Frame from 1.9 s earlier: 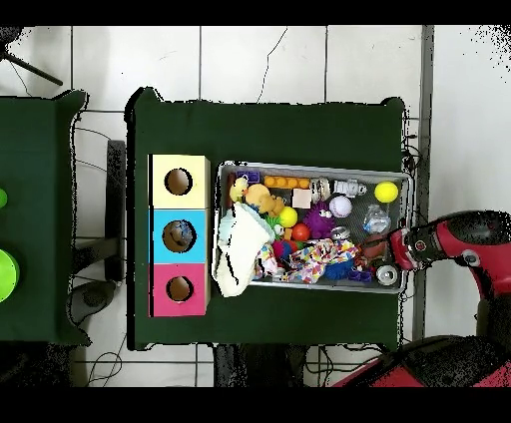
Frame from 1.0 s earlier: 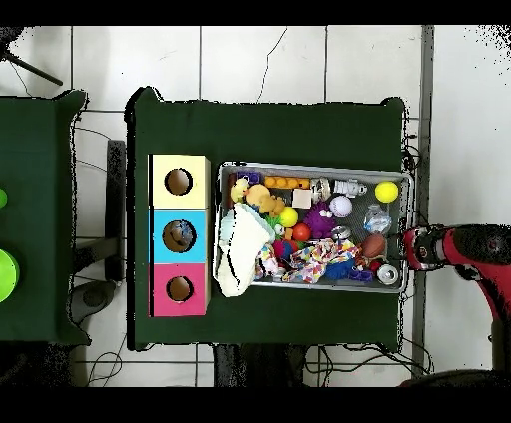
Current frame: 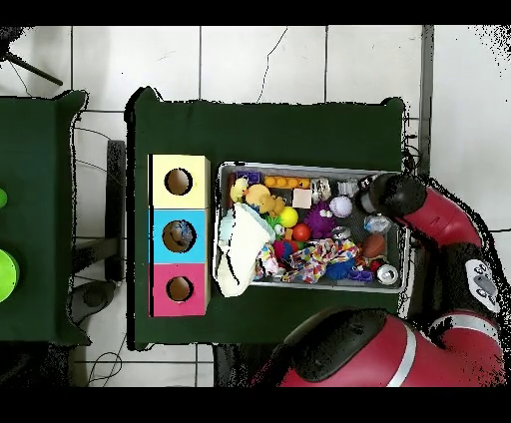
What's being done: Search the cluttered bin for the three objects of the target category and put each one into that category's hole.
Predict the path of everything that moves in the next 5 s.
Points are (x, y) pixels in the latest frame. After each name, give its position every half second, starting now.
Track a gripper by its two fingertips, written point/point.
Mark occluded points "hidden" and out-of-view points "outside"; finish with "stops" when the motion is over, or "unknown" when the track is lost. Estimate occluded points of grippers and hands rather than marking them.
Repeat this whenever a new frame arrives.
white baseball: (340, 207) (350, 213) (353, 217) (352, 217) (350, 217) (348, 217) (354, 220) (350, 217) stops
yellow ball: hidden hidden hidden hidden (382, 191) (382, 191) (382, 191) (381, 191) hidden hidden (370, 190)
silver toy robot: (354, 188) (363, 186) (368, 185) (368, 188) (353, 196) (350, 198) (360, 199) (347, 195) (342, 193) stops
gripper: (366, 188)/(373, 201) (374, 185)/(380, 198) (373, 185)/(380, 198) (373, 190)/(380, 203) (370, 199)/(374, 213) (365, 205)/(369, 219) (374, 204)/(378, 218) (374, 202)/(380, 216) (374, 202)/(381, 215) (379, 207)/(381, 210) (382, 207)/(382, 207)

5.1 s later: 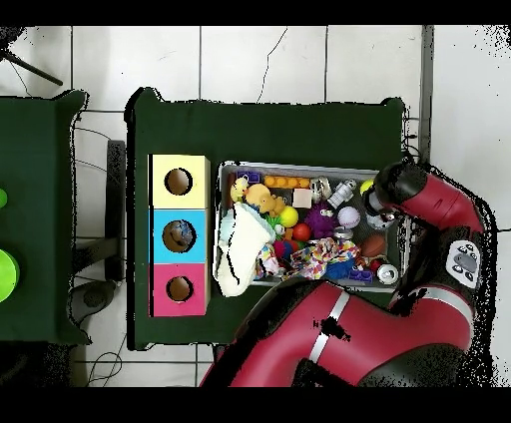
crumpled clear plastic bottle: (378, 221) (379, 220) (378, 225) (375, 227) (370, 225) (368, 224) (366, 223) (366, 223) (368, 223) (370, 223) (371, 218)
white baseball: (348, 217) (348, 217) (347, 217) (347, 217) (343, 217) (341, 218) (337, 219) (333, 217) (345, 215) stops
crushed silver can: (343, 235) (343, 235) (343, 235) (343, 235) (341, 237) (339, 238) (335, 239) (330, 239) (323, 243) (330, 243) (331, 243)
gripper: (382, 207)/(382, 207) (385, 205)/(385, 205) (384, 214)/(384, 214) (371, 223)/(371, 223) (358, 227)/(358, 227) (353, 229)/(353, 229) (348, 232)/(348, 232) (340, 233)/(340, 233) (332, 237)/(332, 237) (340, 240)/(340, 240) (361, 239)/(361, 239)

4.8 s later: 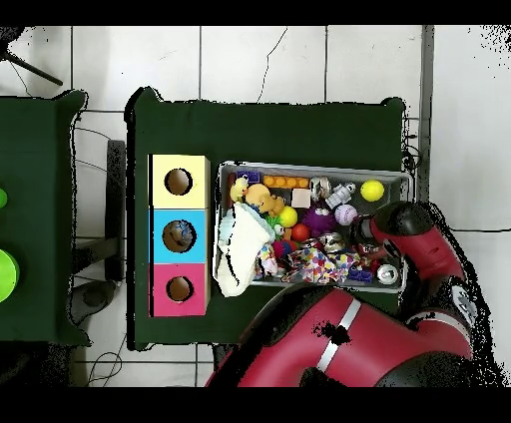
yellow ball: (372, 191) (372, 191) (372, 191) (372, 191) (369, 190) (367, 190) (367, 190) (367, 190) (367, 190) (365, 190) (358, 193)
gripper: (352, 240)/(352, 240) (384, 236)/(384, 236) (390, 234)/(390, 234) (390, 233)/(390, 233) (390, 210)/(390, 210) (387, 196)/(387, 196) (383, 196)/(383, 196) (382, 197)/(382, 197) (378, 190)/(378, 204) (375, 191)/(376, 205) (363, 201)/(363, 215)

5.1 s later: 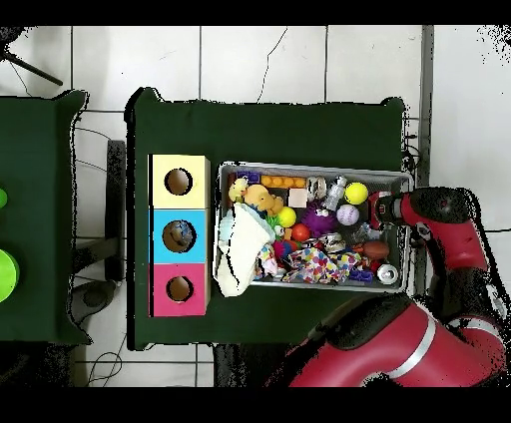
white baseball: (347, 215) (339, 221) (335, 224) (339, 224) stops
yellow ball: (356, 193) (355, 199) (368, 195) (367, 190) stops
gripper: (360, 203)/(361, 217) (343, 223)/(345, 237) (341, 232)/(344, 246) (347, 231)/(350, 244) (349, 230)/(352, 244) (350, 229)/(354, 243) (364, 221)/(369, 234) stops

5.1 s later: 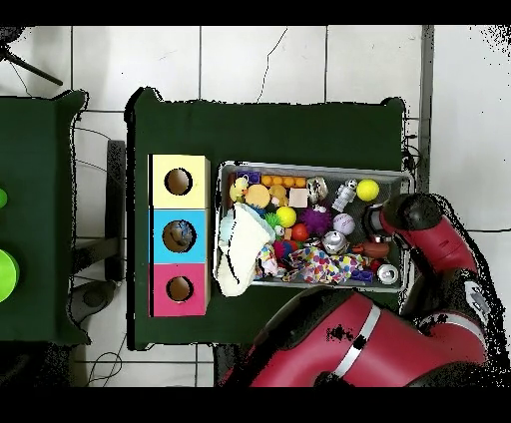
gripper: (365, 221)/(368, 234) (365, 221)/(367, 234) (366, 221)/(367, 234) (366, 221)/(367, 234) (366, 221)/(367, 234) (368, 222)/(370, 235) (394, 226)/(396, 236) (410, 226)/(412, 236) (416, 229)/(416, 229) (399, 220)/(399, 220) (388, 214)/(388, 214)

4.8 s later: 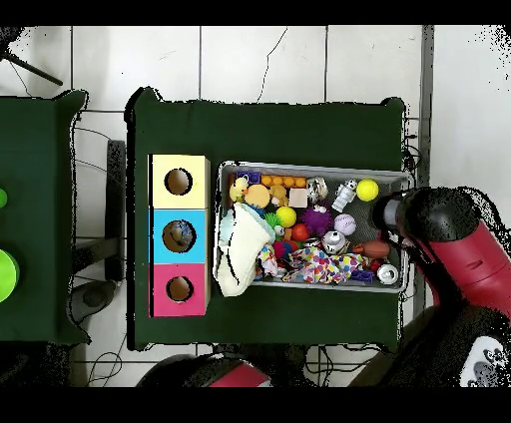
white baseball: (344, 224) (344, 224) (344, 224) (344, 224) (344, 224) (344, 224) (345, 224) (345, 223) (346, 224) (347, 222) (352, 218)
colorful polka-dot cloth: (326, 266) (326, 266) (326, 266) (326, 266) (326, 266) (323, 266) (316, 264) (313, 263) stops
gripper: (394, 220)/(394, 220) (386, 211)/(386, 211) (382, 207)/(382, 207) (374, 215)/(374, 215) (382, 225)/(382, 225) (386, 258)/(386, 258) (351, 261)/(351, 261) (346, 262)/(346, 262) (343, 262)/(343, 262) (346, 260)/(346, 260) (348, 256)/(348, 256)

